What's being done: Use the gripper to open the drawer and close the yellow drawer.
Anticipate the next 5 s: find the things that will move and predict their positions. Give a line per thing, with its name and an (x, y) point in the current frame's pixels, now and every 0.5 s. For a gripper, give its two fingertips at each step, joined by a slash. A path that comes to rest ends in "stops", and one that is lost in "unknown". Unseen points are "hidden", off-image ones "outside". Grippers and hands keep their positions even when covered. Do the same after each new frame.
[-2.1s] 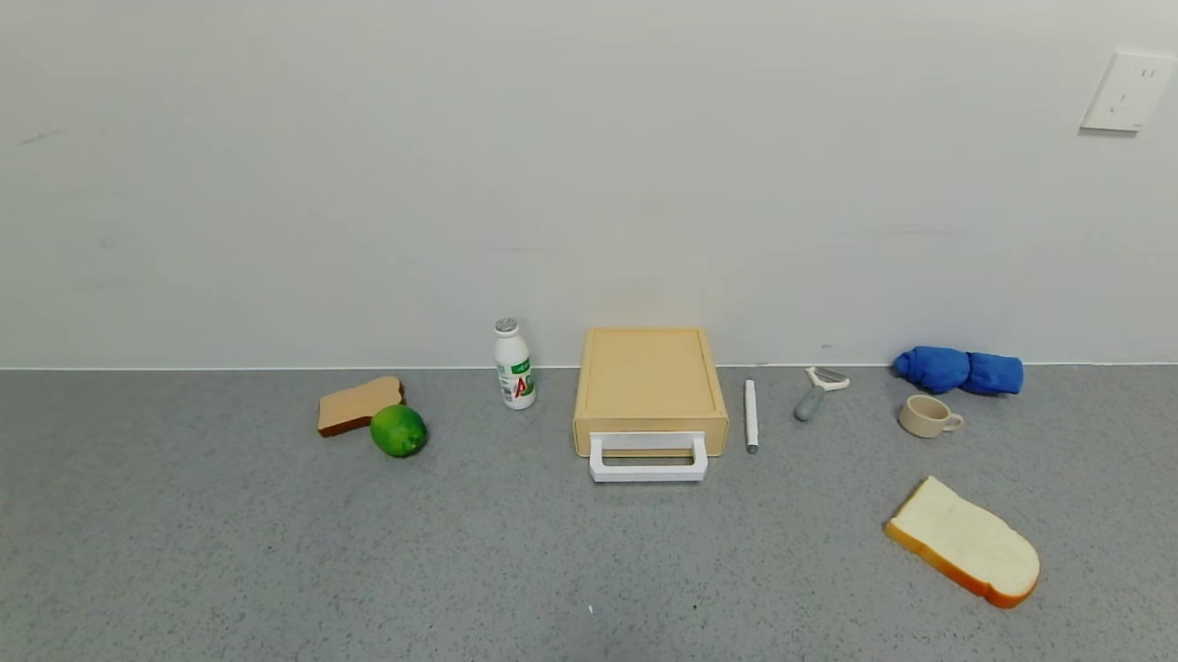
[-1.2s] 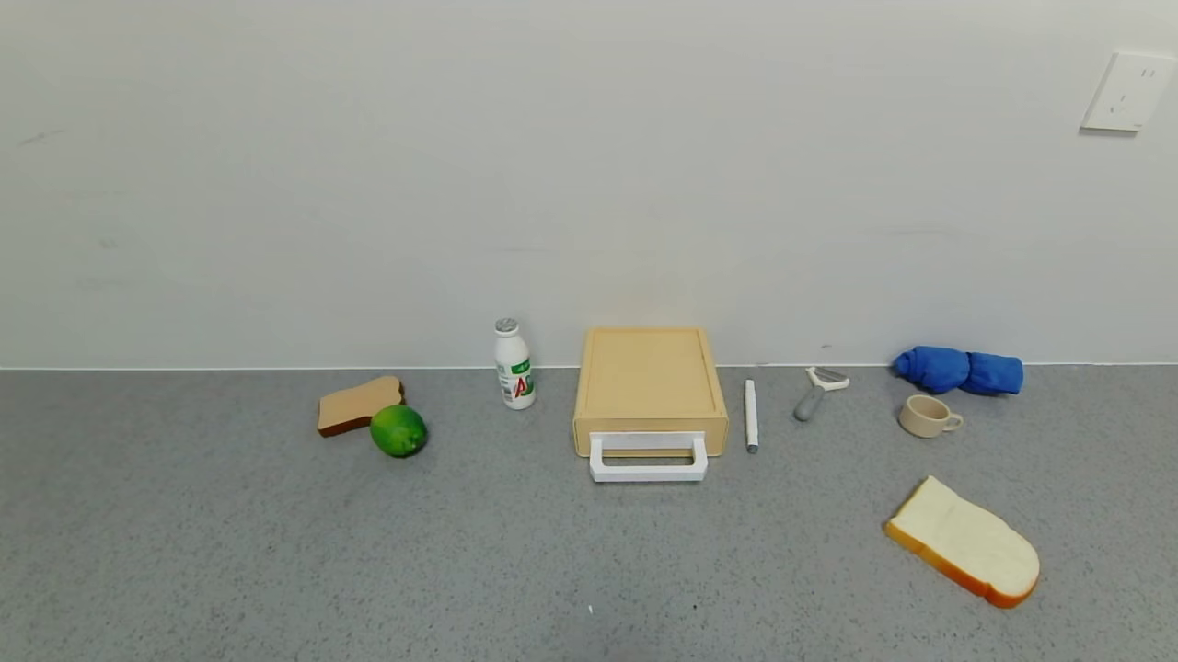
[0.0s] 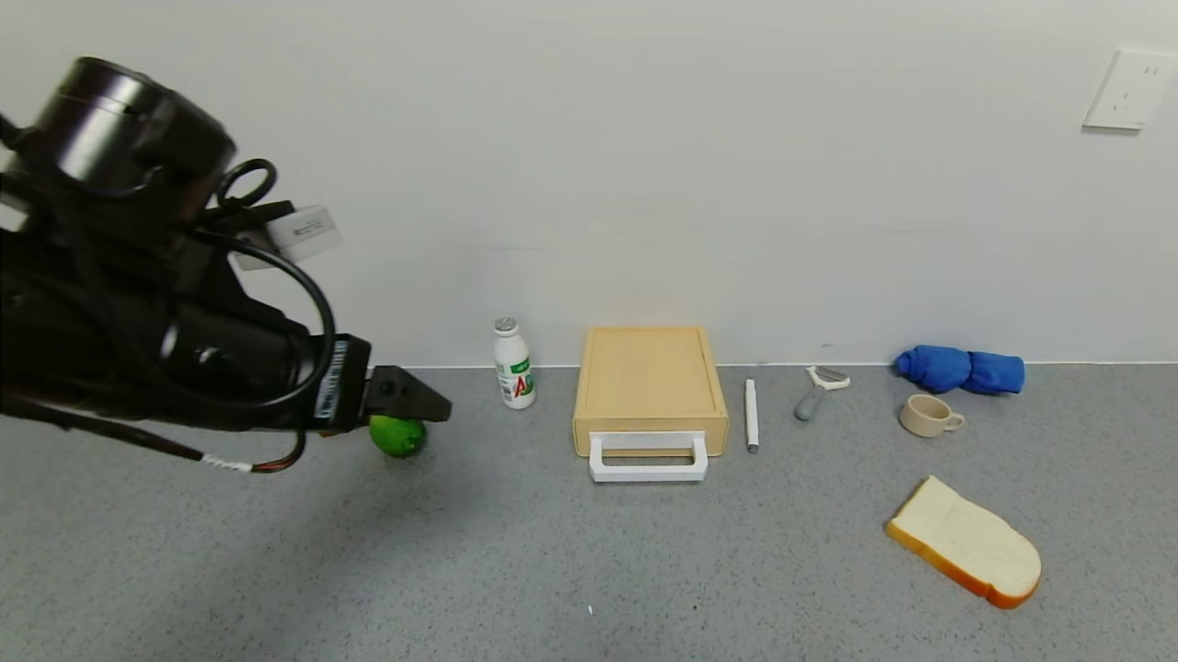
robot's left gripper: (335, 417)/(441, 418) (454, 413)/(552, 409) (524, 432)/(620, 430) (574, 449)/(617, 450) (623, 449)/(628, 448) (634, 450)/(638, 450) (631, 454)/(635, 454) (620, 456)/(624, 456) (622, 458)/(626, 458) (622, 471)/(626, 470) (619, 488)/(623, 488)

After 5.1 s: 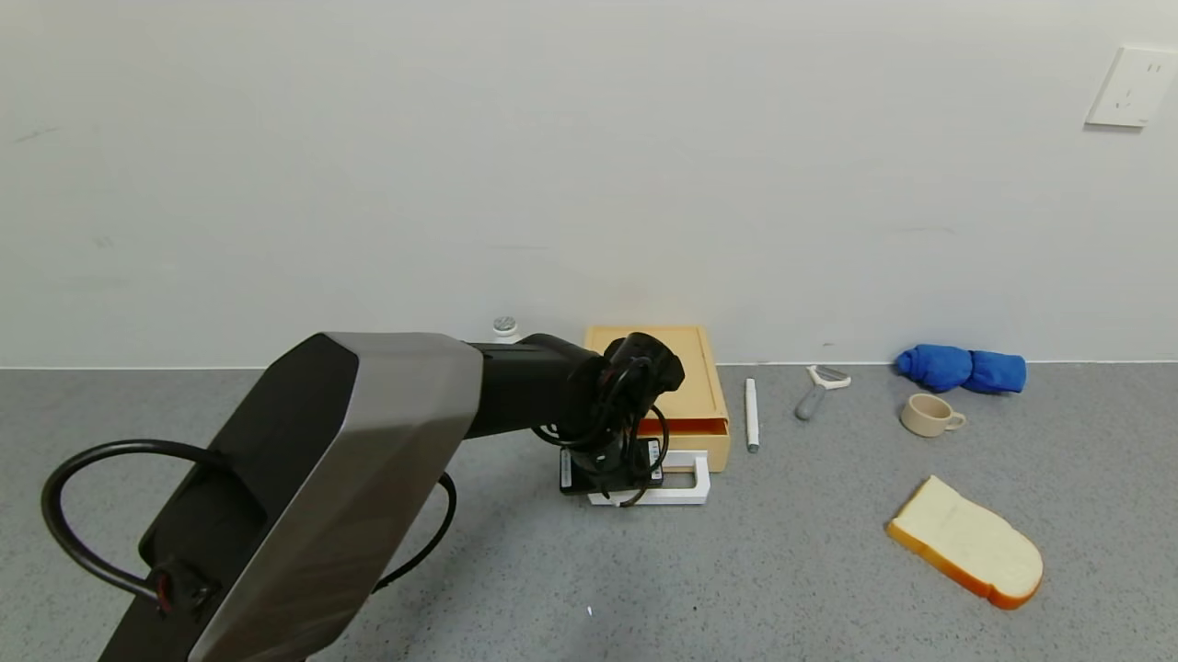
yellow drawer with white handle: (652, 423) (652, 439) (652, 457) (654, 474) (655, 497) (656, 517) stops
robot's left gripper: (619, 492)/(623, 492) (613, 518)/(618, 518) (613, 545)/(617, 545) (615, 572)/(619, 572) (614, 599)/(619, 599) (615, 623)/(621, 622) (613, 624)/(618, 624) (594, 556)/(600, 555) (543, 469)/(549, 468) (503, 407)/(508, 406) (490, 417)/(494, 417)

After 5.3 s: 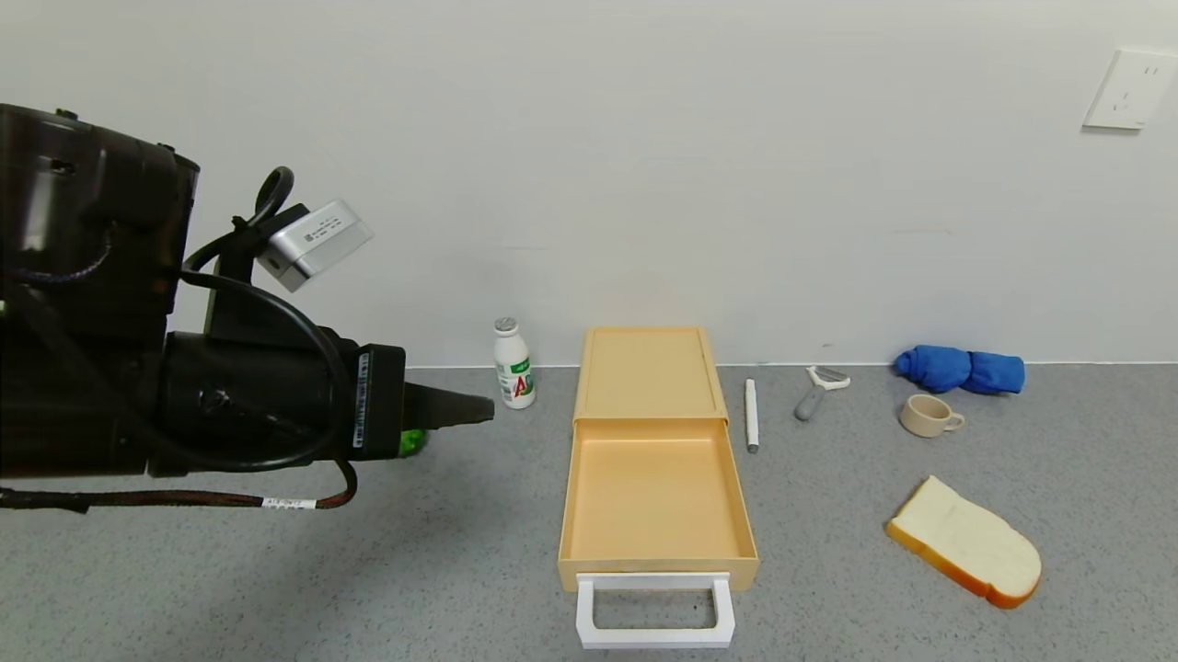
yellow drawer with white handle: (657, 522) (657, 522) (657, 522) (657, 522) (657, 522) (657, 522) (657, 522) (656, 516) (654, 504) (657, 492) (655, 479)
robot's left gripper: (491, 420)/(495, 419) (526, 450)/(531, 450) (604, 501)/(610, 501) (635, 579)/(641, 579) (637, 617)/(643, 617) (644, 622)/(650, 622) (641, 615)/(646, 615) (638, 591)/(643, 590) (634, 568)/(639, 567) (642, 555)/(647, 554) (640, 537)/(645, 536)

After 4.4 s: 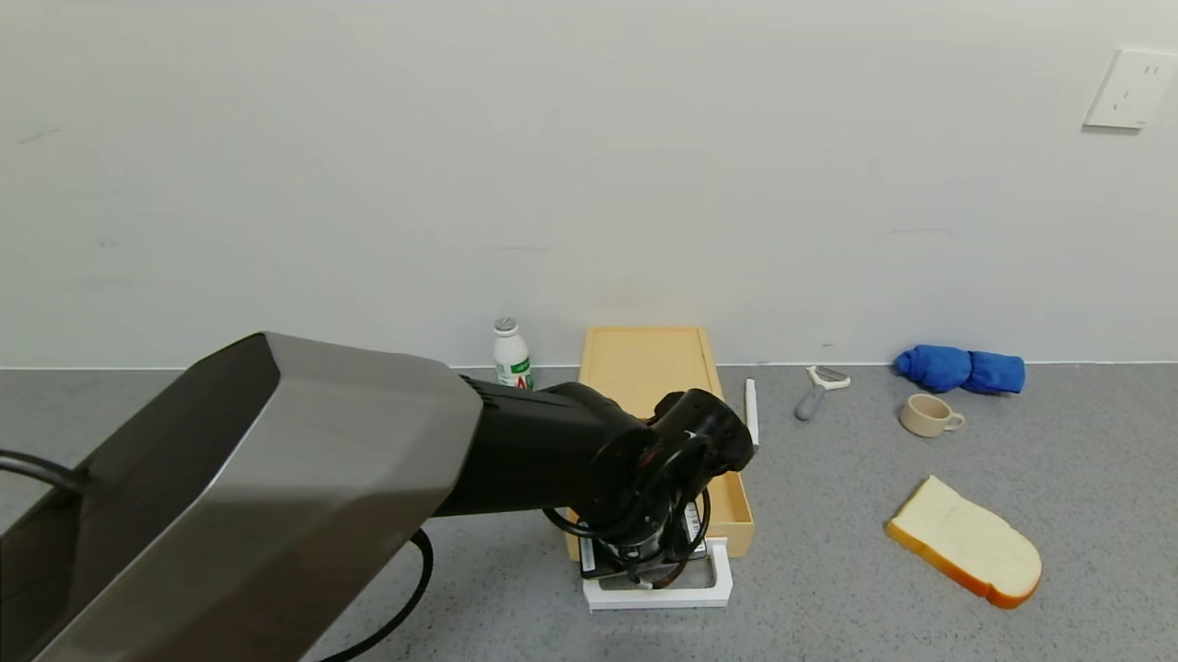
yellow drawer with white handle: (657, 495) (655, 483) (654, 463) (653, 444) (651, 426) (651, 419) stops
robot's left gripper: (641, 556)/(646, 555) (641, 540)/(645, 539) (639, 517)/(643, 517) (635, 493)/(640, 493) (630, 467)/(634, 467) (630, 449)/(634, 449) (629, 448)/(633, 448) (620, 460)/(624, 460) (609, 431)/(614, 431) (569, 399)/(574, 399) (480, 413)/(522, 420)

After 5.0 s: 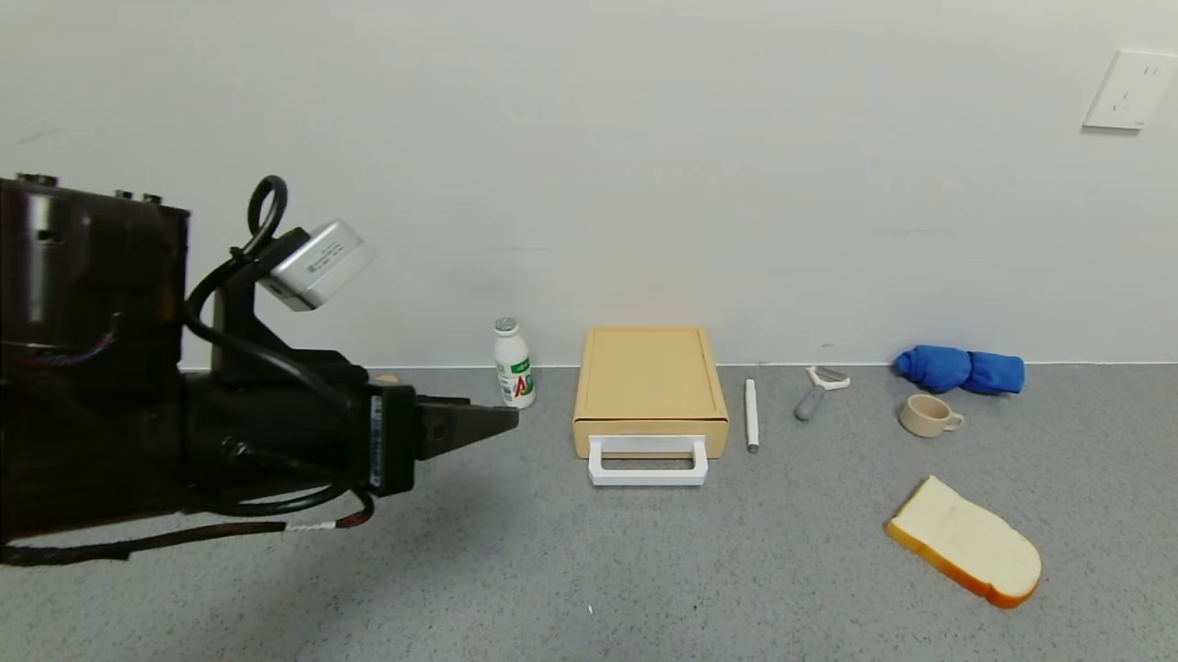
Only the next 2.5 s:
robot's left gripper: (480, 413)/(522, 420) (354, 423)/(421, 464) (94, 495)/(190, 561) outside outside outside

